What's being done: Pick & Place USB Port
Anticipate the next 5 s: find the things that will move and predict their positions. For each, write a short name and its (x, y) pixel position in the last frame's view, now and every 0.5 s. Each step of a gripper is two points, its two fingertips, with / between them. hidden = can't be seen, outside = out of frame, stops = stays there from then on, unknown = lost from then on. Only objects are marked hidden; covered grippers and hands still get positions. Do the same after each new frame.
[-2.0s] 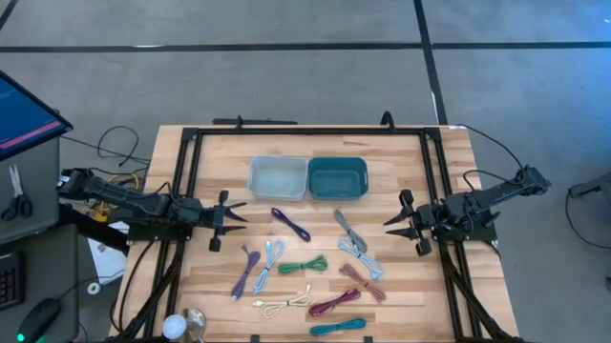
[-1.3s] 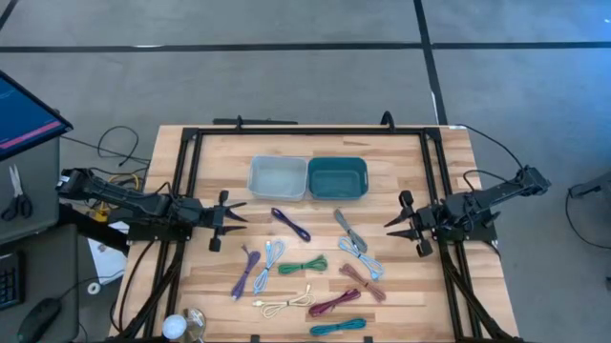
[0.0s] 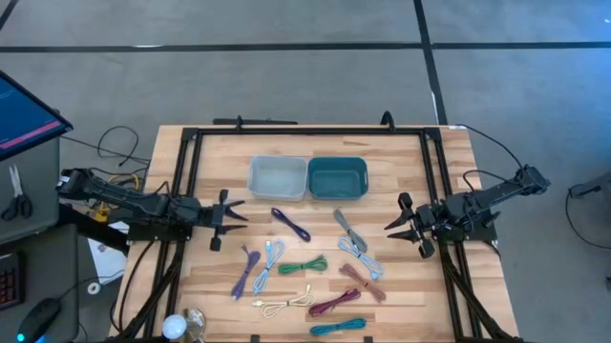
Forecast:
robot's left gripper: (249, 221)/(248, 226) (249, 221)/(248, 226) (249, 221)/(248, 226) (249, 220)/(248, 226) (250, 215)/(249, 220) (248, 208)/(248, 214) stops
robot's right gripper: (387, 235)/(384, 229) (387, 235)/(384, 229) (387, 235)/(384, 229) (387, 235)/(384, 229) (384, 219)/(383, 212) (388, 202)/(389, 195) stops

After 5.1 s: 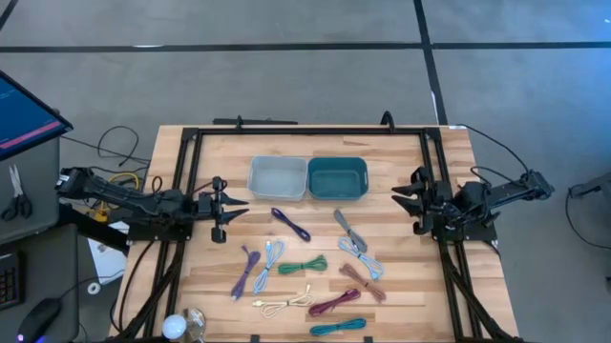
gray USB cable: (350, 231) (350, 231) (350, 231) (350, 231) (350, 231) (350, 231) (345, 227) (340, 210) (338, 187) (337, 180) (335, 182)
robot's right gripper: (393, 196)/(393, 189) (383, 202)/(383, 195) (370, 214)/(372, 209) (362, 227)/(369, 218) (354, 240)/(363, 230) (353, 241)/(360, 233) (355, 236)/(355, 235) (350, 213)/(350, 213) (347, 185)/(347, 184) stops

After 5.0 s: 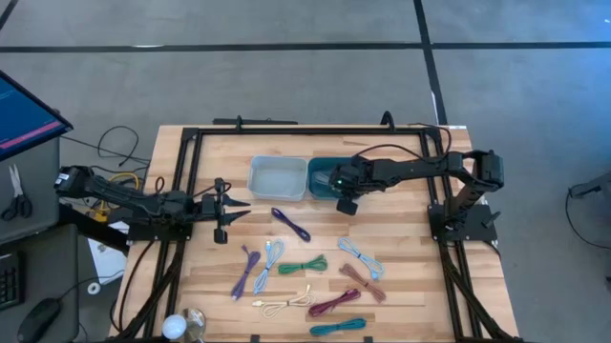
robot's right gripper: (343, 187)/(343, 186) (340, 188)/(342, 181) (341, 195)/(342, 187) (351, 228)/(352, 220) (359, 224)/(361, 216) (373, 224)/(374, 220) (378, 226)/(378, 222) (383, 259)/(382, 256) (376, 260)/(376, 254) (368, 270)/(370, 261) (365, 271)/(366, 264)

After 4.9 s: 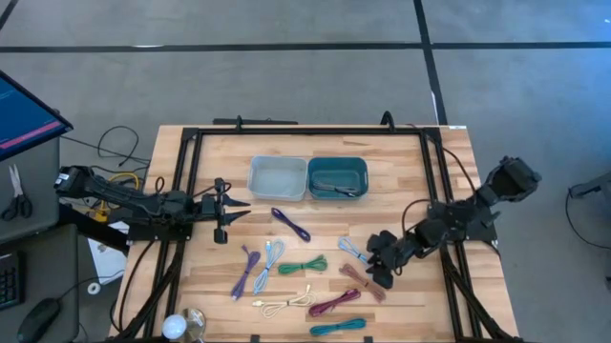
light blue USB cable: (362, 258) (361, 257) (356, 259) (350, 243) (332, 217) (317, 214) (301, 210) (292, 207) stops
robot's left gripper: (251, 206)/(251, 211) (251, 206)/(251, 211) (251, 206)/(251, 211) (251, 206)/(251, 211) (251, 206)/(251, 211) (252, 201)/(253, 210) (268, 203)/(268, 213) stops
robot's right gripper: (365, 271)/(366, 263) (366, 269)/(367, 264) (365, 264)/(365, 264) (359, 244)/(359, 244) (341, 219)/(341, 219) (325, 209)/(325, 209) (306, 211)/(306, 211) (305, 205)/(305, 205) stops

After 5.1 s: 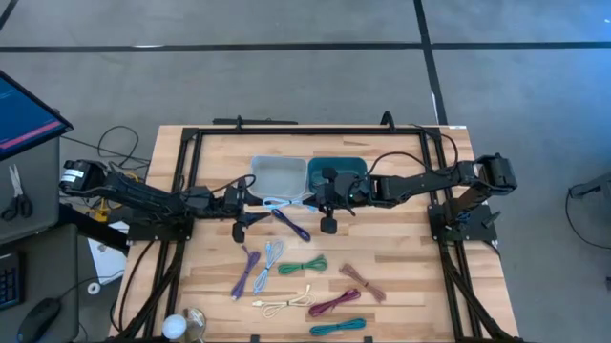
light blue USB cable: (290, 203) (289, 199) (289, 197) (285, 184) (275, 175) (270, 172) (266, 175) (264, 178) (264, 177) (275, 178) (281, 181)
robot's left gripper: (272, 203)/(271, 213) (275, 201)/(275, 204) (275, 198)/(275, 199) (274, 185)/(274, 185) (263, 176)/(263, 177) (260, 170)/(261, 173) (263, 173)/(266, 182) (262, 166)/(266, 176) (264, 175)/(268, 184) (269, 168)/(272, 176) (272, 194)/(271, 201)
robot's right gripper: (302, 204)/(302, 204) (302, 204)/(302, 204) (302, 204)/(302, 204) (307, 213)/(307, 202) (334, 213)/(333, 203) (338, 213)/(337, 204) (340, 213)/(339, 205) stops

